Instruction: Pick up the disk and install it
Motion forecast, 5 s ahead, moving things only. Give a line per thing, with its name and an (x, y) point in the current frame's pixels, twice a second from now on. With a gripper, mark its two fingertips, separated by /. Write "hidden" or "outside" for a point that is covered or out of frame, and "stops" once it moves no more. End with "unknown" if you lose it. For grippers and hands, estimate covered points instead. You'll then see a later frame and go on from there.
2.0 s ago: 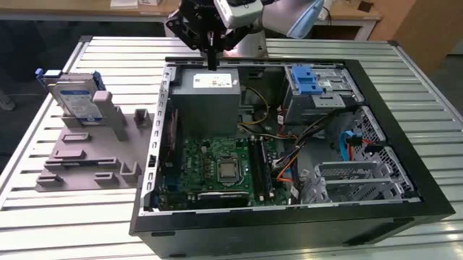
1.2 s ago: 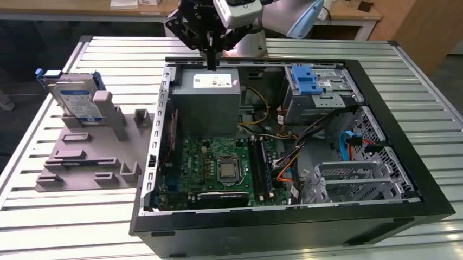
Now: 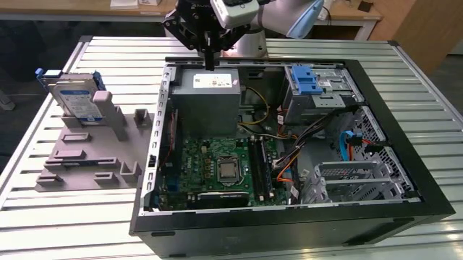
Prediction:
gripper: (212, 67)/(212, 67) (211, 67)/(210, 67) (209, 67)/(209, 67) (207, 66)/(207, 66) (205, 65)/(205, 65) (203, 64)/(203, 64) (201, 63)/(201, 63) (199, 63)/(199, 63) (197, 63)/(197, 63) stops

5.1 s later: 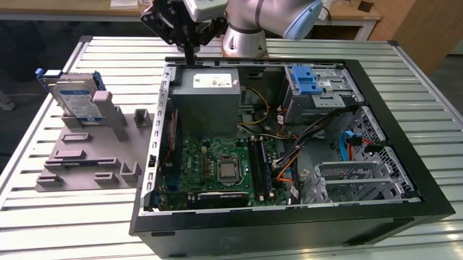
gripper: (193, 62)/(193, 62) (192, 61)/(191, 61) (190, 61)/(190, 61) (188, 60)/(188, 60) (187, 60)/(186, 60) (185, 59)/(185, 59) (183, 58)/(183, 58) (181, 57)/(181, 57) (179, 57)/(179, 57) (176, 56)/(176, 56) (174, 55)/(173, 55)

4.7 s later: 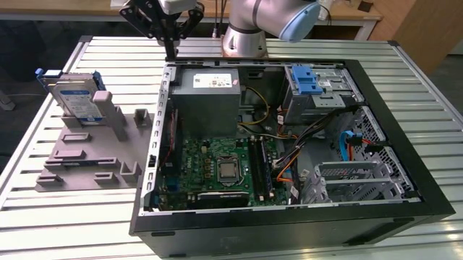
gripper: (175, 56)/(175, 56) (173, 55)/(173, 55) (172, 54)/(171, 54) (172, 54)/(171, 54) (171, 54)/(170, 54) (168, 53)/(168, 53) (164, 52)/(163, 52) (163, 52)/(162, 52) (162, 52)/(162, 52) (160, 52)/(159, 52) (156, 52)/(156, 52)

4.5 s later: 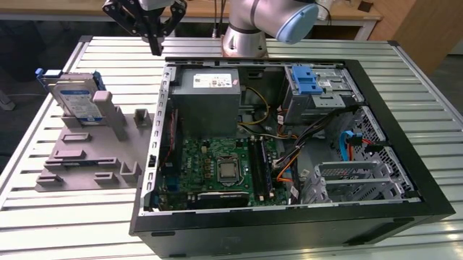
gripper: (160, 52)/(159, 52) (156, 52)/(156, 52) (153, 52)/(153, 52) (151, 52)/(150, 52) (149, 51)/(148, 51) (147, 51)/(146, 51) (143, 51)/(143, 51) (139, 51)/(139, 51) (134, 51)/(134, 51) (130, 51)/(129, 51) (123, 51)/(123, 51)

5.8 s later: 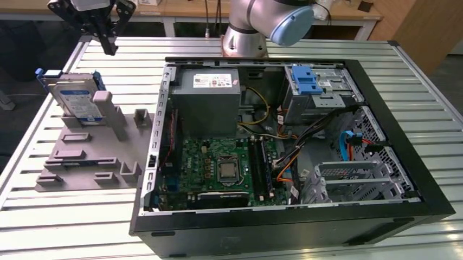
gripper: (113, 52)/(113, 52) (107, 52)/(107, 52) (104, 53)/(104, 53) (100, 53)/(100, 53) (97, 53)/(97, 53) (95, 53)/(94, 53) (94, 53)/(94, 53) (93, 53)/(93, 53) (87, 53)/(87, 53) (80, 54)/(79, 54) (72, 54)/(71, 54)

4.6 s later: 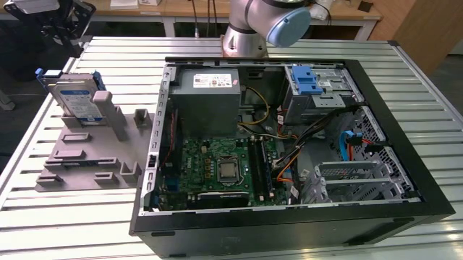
gripper: (78, 54)/(77, 54) (70, 54)/(70, 54) (63, 55)/(63, 55) (55, 55)/(54, 55) (48, 56)/(48, 56) stops

